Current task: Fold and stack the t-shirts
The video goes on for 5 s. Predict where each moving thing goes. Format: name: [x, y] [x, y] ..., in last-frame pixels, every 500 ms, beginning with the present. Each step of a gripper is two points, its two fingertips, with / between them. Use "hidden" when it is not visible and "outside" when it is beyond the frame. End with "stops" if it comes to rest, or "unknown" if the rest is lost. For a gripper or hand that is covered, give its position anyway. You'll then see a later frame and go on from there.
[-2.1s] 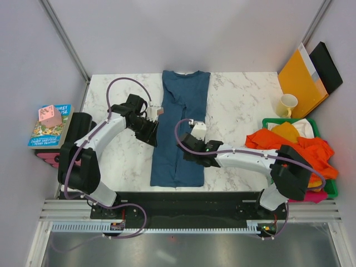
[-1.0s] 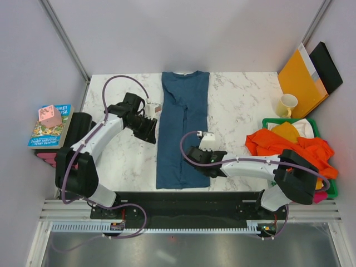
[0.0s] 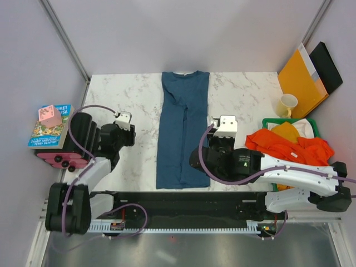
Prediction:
robot's left gripper: [127, 130]/[135, 132] [123, 130]/[140, 134] [120, 126]/[138, 129] [120, 126]/[138, 128] [118, 126]/[135, 127] [136, 112]/[156, 112] [148, 156]/[165, 151] [145, 173]/[162, 168] [147, 178]/[162, 174] [148, 183]/[163, 180] [150, 182]/[165, 179]
robot's right gripper: [216, 127]/[225, 128] [220, 125]/[236, 125] [224, 125]/[245, 128] [219, 130]/[242, 131] [230, 135]/[252, 136] [219, 134]/[240, 135] [212, 140]/[228, 140] [213, 163]/[223, 163] [206, 170]/[214, 170] [207, 179]/[214, 179] [208, 179]/[210, 180]

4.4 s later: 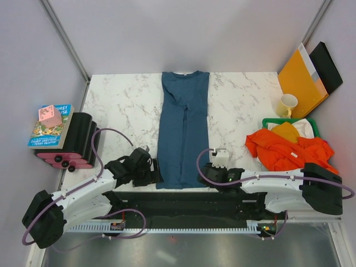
dark blue t-shirt: [184, 131] [184, 131] [184, 131] [184, 131] [184, 131] [184, 125] [184, 119] [185, 113] [185, 109] stops
robot's left gripper: [147, 183]/[163, 180] [149, 182]/[164, 179] [156, 183]/[164, 182] [160, 185]/[160, 185] [160, 183]/[160, 183] [164, 164]/[164, 164] [165, 144]/[165, 144] [163, 119]/[163, 119] [166, 111]/[166, 111] [164, 112]/[167, 111] [166, 106]/[171, 105]
robot's right gripper: [206, 178]/[214, 179] [208, 179]/[210, 179] [208, 183]/[212, 183] [210, 184]/[211, 184] [211, 184]/[211, 184] [203, 162]/[203, 162] [213, 137]/[213, 137] [208, 119]/[208, 119] [206, 113]/[206, 113] [204, 112]/[207, 112] [196, 104]/[196, 104]

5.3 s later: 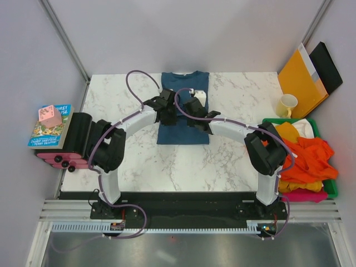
dark blue t-shirt: [184, 108] [184, 108] [184, 108] [184, 108] [185, 109] [186, 110] [188, 125] [184, 138] [182, 141] stops
robot's left gripper: [175, 123]/[175, 123] [173, 130]/[173, 130] [173, 132]/[173, 132] [163, 134]/[175, 132] [161, 139]/[172, 136] [166, 142]/[166, 142] [167, 161]/[167, 161] [165, 179]/[165, 179] [161, 167]/[165, 166] [162, 169]/[162, 169] [159, 172]/[159, 172]
robot's right gripper: [192, 120]/[192, 120] [191, 110]/[191, 110] [193, 100]/[193, 100] [190, 127]/[201, 126] [200, 136]/[208, 137] [206, 141]/[206, 141] [211, 159]/[211, 159] [211, 173]/[211, 173] [205, 154]/[205, 154] [204, 150]/[204, 150] [208, 138]/[208, 138]

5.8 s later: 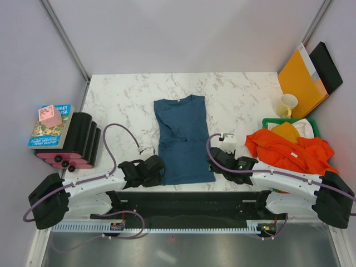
dark blue t-shirt: [184, 141] [184, 141] [184, 141] [184, 141] [184, 141] [184, 142] [186, 140] [185, 129] [185, 123] [186, 118] [184, 111]
robot's left gripper: [155, 182]/[161, 181] [158, 182]/[165, 180] [156, 183]/[163, 182] [163, 182]/[164, 182] [165, 182]/[165, 182] [162, 184]/[162, 184] [167, 166]/[167, 166] [157, 140]/[157, 140] [161, 109]/[161, 109] [163, 105]/[163, 105] [159, 100]/[159, 100]
robot's right gripper: [210, 163]/[221, 164] [210, 169]/[221, 169] [210, 169]/[220, 170] [210, 172]/[220, 172] [212, 178]/[217, 178] [210, 183]/[210, 183] [204, 168]/[204, 168] [211, 134]/[211, 134] [208, 108]/[208, 108] [206, 106]/[206, 106] [194, 90]/[202, 92]

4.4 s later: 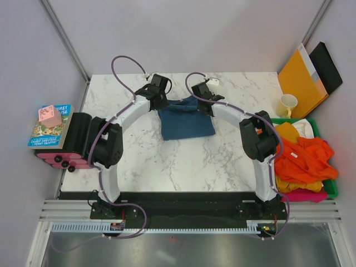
dark blue t-shirt: [186, 119] [185, 112] [184, 110] [185, 110] [184, 123] [184, 140] [184, 152] [184, 152] [186, 149] stops
robot's left gripper: [163, 105]/[163, 105] [160, 99]/[160, 99] [150, 105]/[164, 100] [174, 110]/[178, 109] [175, 124]/[177, 123] [173, 154]/[176, 153] [166, 152]/[175, 151] [169, 144]/[172, 144] [167, 141]/[170, 141] [160, 135]/[172, 133] [146, 149]/[160, 147]
robot's right gripper: [207, 106]/[207, 106] [196, 90]/[201, 91] [189, 95]/[204, 97] [195, 108]/[195, 108] [198, 120]/[198, 120] [196, 147]/[196, 147] [189, 147]/[201, 147] [200, 140]/[200, 140] [207, 137]/[207, 137] [203, 124]/[213, 124] [190, 136]/[200, 134]

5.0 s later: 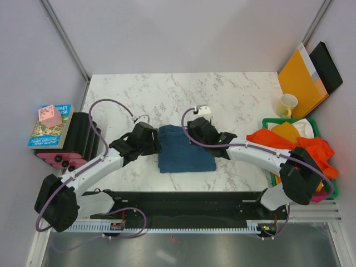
robot's left gripper: [148, 148]/[161, 146] [138, 147]/[153, 144] [123, 137]/[139, 133] [114, 132]/[129, 131] [111, 127]/[129, 124] [107, 131]/[125, 128] [113, 126]/[130, 124] [117, 126]/[134, 126] [117, 127]/[134, 126] [117, 104]/[134, 104] [140, 126]/[156, 130]
robot's right gripper: [191, 134]/[201, 133] [193, 146]/[203, 143] [191, 140]/[203, 137] [197, 123]/[209, 122] [206, 128]/[219, 127] [209, 134]/[222, 133] [210, 134]/[224, 134] [203, 132]/[216, 131] [192, 124]/[205, 124] [188, 133]/[201, 132] [189, 143]/[202, 142]

